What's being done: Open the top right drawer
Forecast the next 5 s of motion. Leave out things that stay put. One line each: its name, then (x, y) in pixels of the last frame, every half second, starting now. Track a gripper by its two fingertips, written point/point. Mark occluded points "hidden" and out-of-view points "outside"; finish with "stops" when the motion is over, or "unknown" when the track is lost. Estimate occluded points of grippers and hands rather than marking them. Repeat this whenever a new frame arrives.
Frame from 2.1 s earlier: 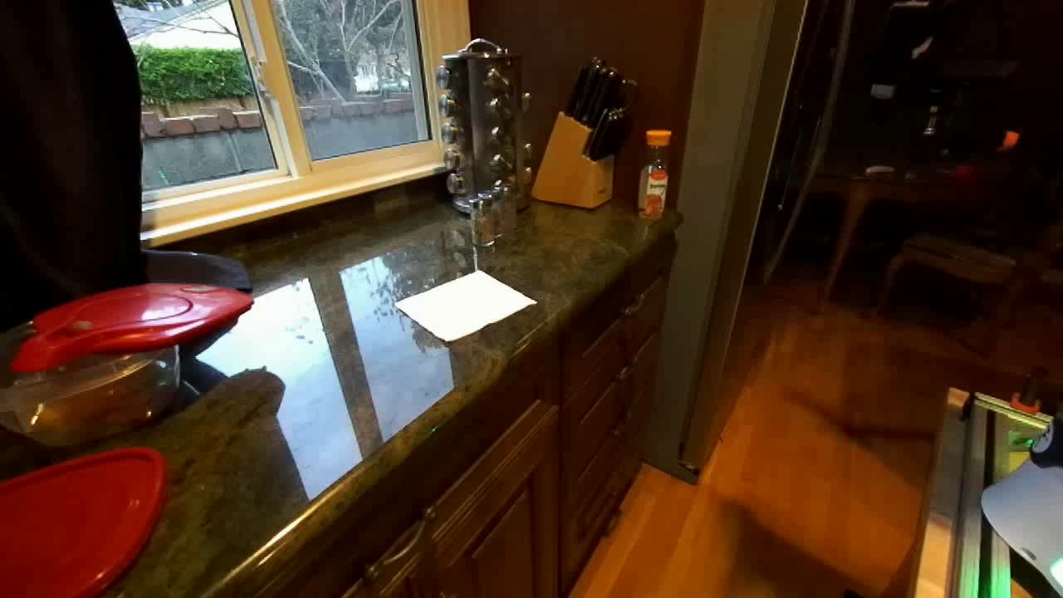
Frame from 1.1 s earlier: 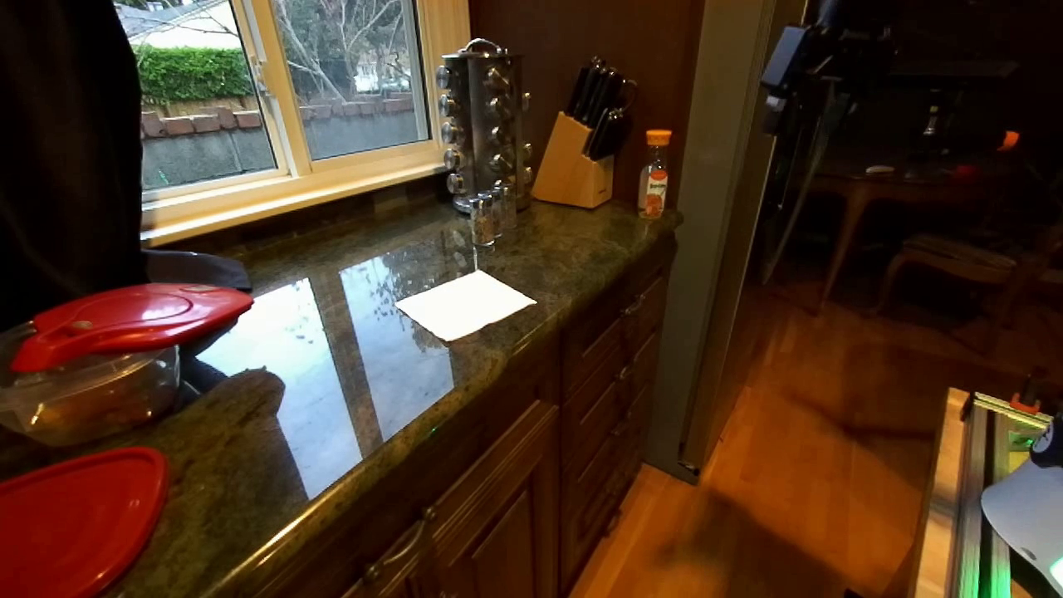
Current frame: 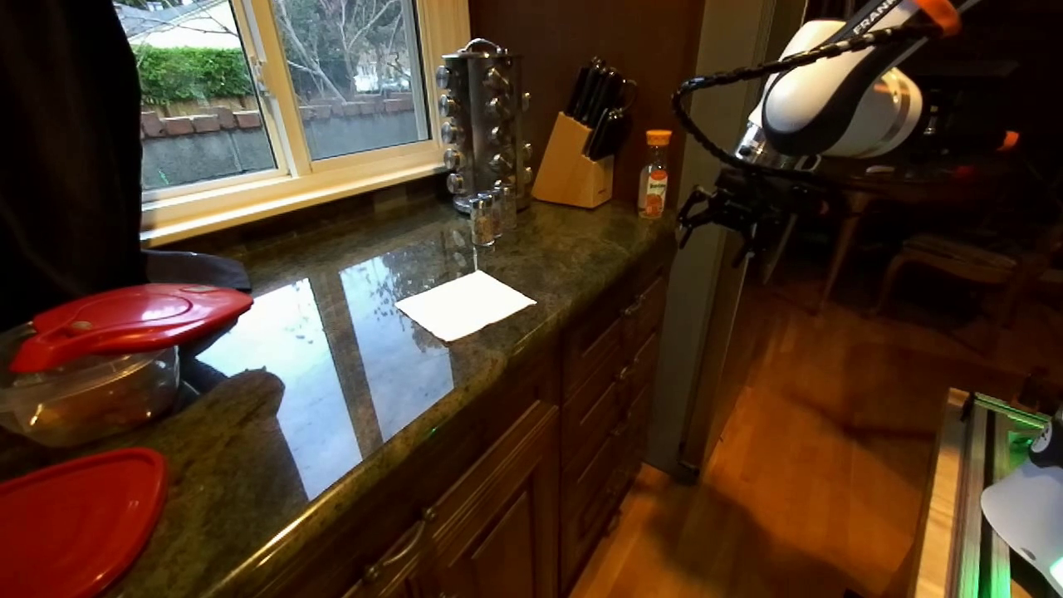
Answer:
gripper: (733, 266)/(684, 248) (729, 270)/(681, 253) (719, 292)/(674, 273) (707, 300)/(664, 280) (692, 306)/(652, 284) (680, 320)/(642, 298) (673, 328)/(638, 306) (660, 323)/(638, 308) (653, 314)/(644, 308) (672, 318)/(672, 318) (689, 308)/(681, 301)

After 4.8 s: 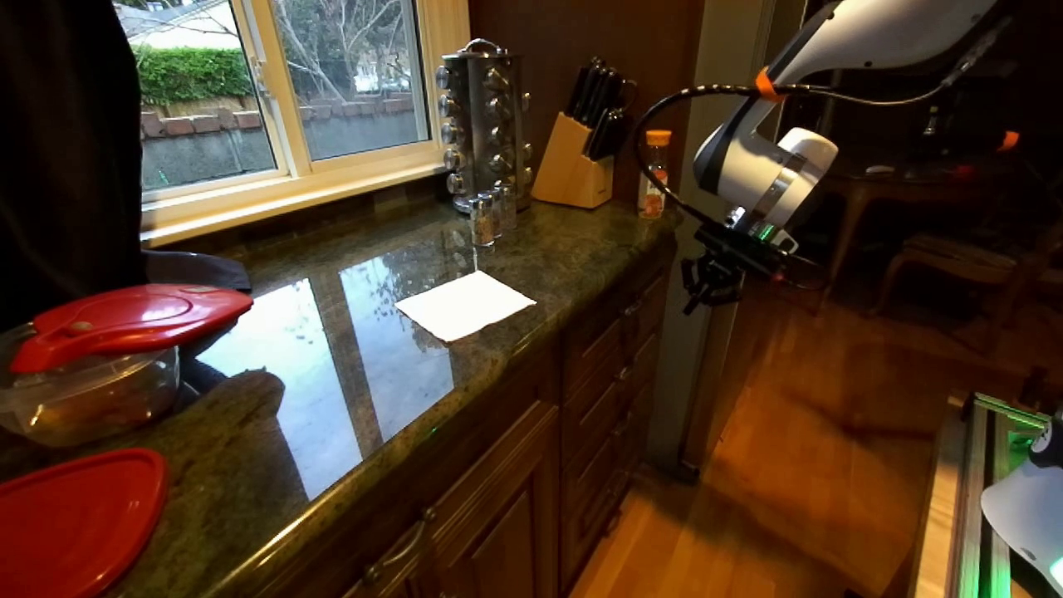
wooden cutlery drawer: (618, 329) (618, 329) (618, 329) (618, 329) (619, 329) (620, 330) (630, 329) (651, 332) (670, 339) (677, 342) (665, 338)
gripper: (687, 314)/(687, 313) (686, 307)/(665, 289) (682, 321)/(649, 292) (668, 334)/(636, 306) (663, 341)/(631, 314) (667, 341)/(634, 315) (699, 348)/(662, 322) (746, 362)/(706, 333) (793, 377)/(750, 346) (808, 374)/(763, 344) (798, 313)/(760, 281)

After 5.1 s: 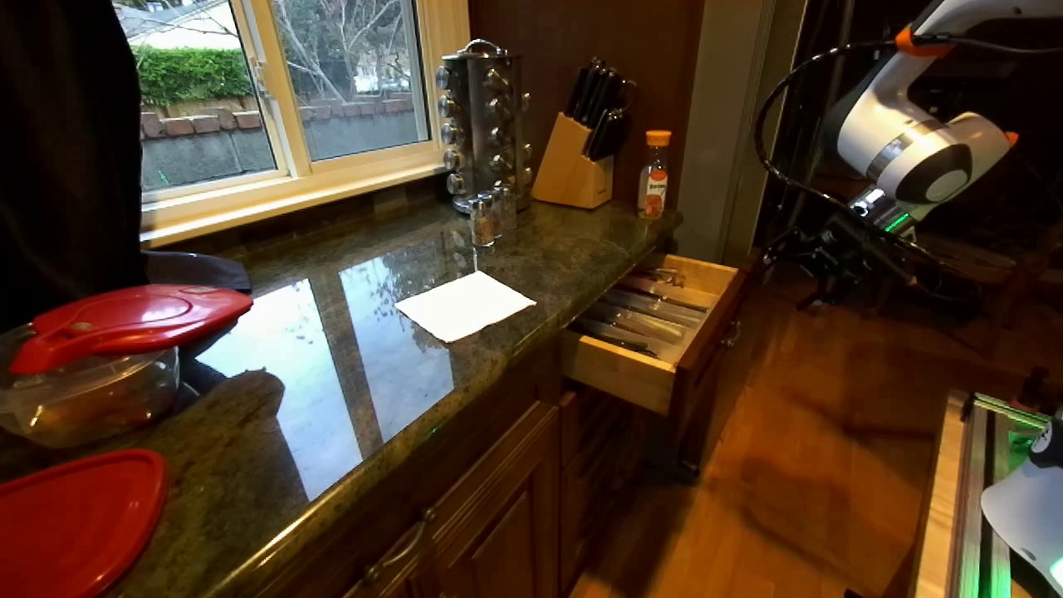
wooden cutlery drawer: (663, 337) (652, 334) (641, 331) (631, 329) stops
gripper: (797, 308)/(759, 277) (771, 275)/(732, 254) (732, 247)/(695, 243) (712, 247)/(682, 253) (706, 255)/(677, 261) (720, 280)/(683, 278) (708, 284)/(667, 271) (696, 279)/(656, 261) (691, 289)/(651, 269) (682, 292)/(642, 270) (682, 295)/(643, 272)

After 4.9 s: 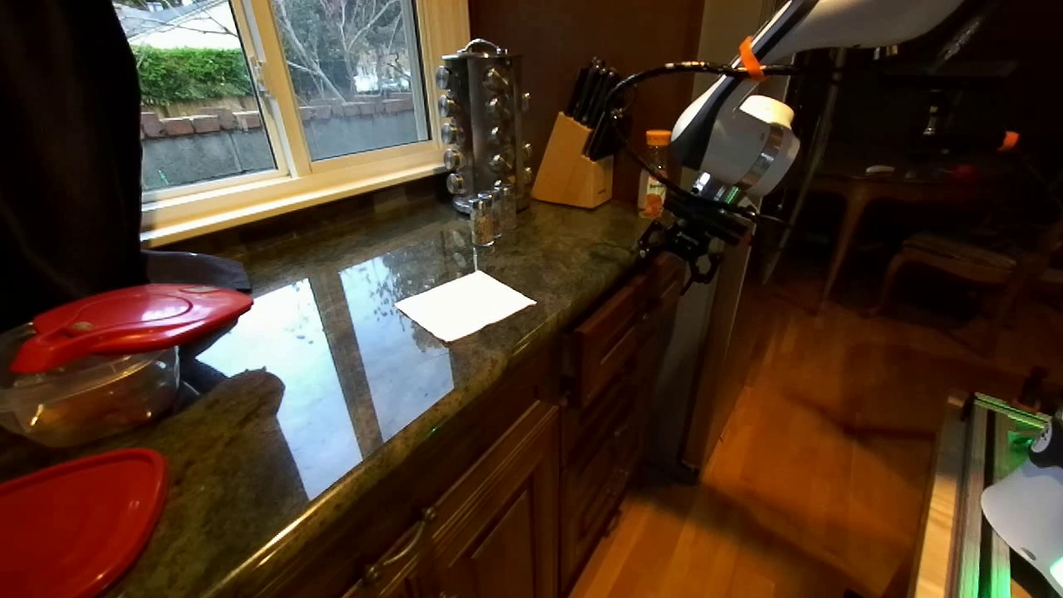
wooden cutlery drawer: (625, 331) (625, 331) (625, 331) (625, 331) (626, 331) (632, 331) (642, 332) (655, 334) (674, 341) (692, 348) (705, 354)
gripper: (681, 294)/(642, 271) (682, 295)/(643, 272) (680, 295)/(642, 272) (676, 300)/(640, 273) (675, 305)/(639, 278) (687, 313)/(648, 291) (713, 318)/(669, 301) (749, 320)/(700, 308) (798, 326)/(743, 315) (847, 326)/(786, 321) (888, 318)/(824, 318)

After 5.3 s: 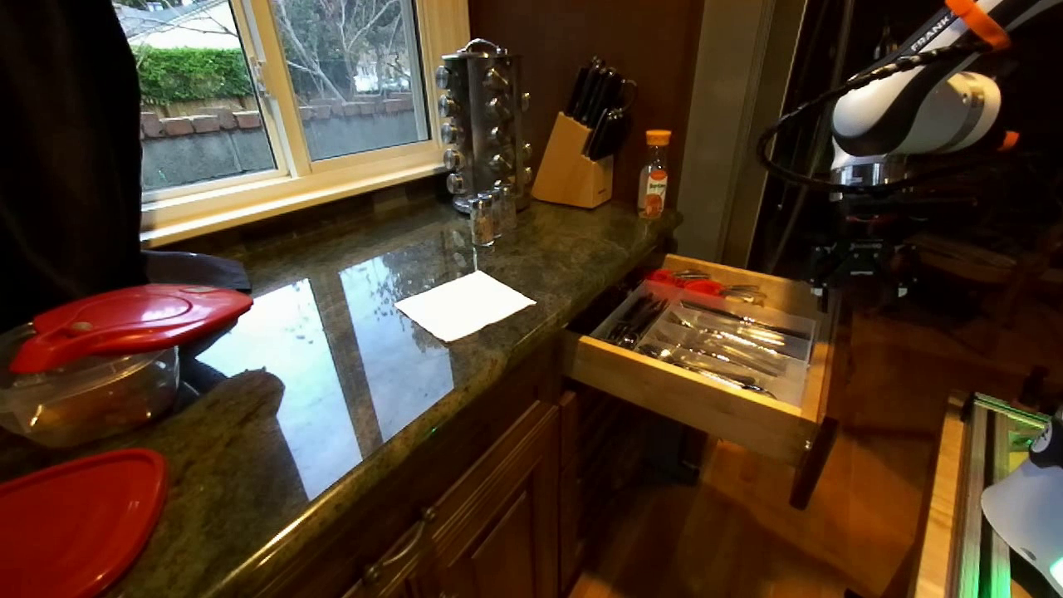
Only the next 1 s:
gripper: (889, 311)/(827, 312) (860, 279)/(809, 284) (822, 255)/(782, 268)

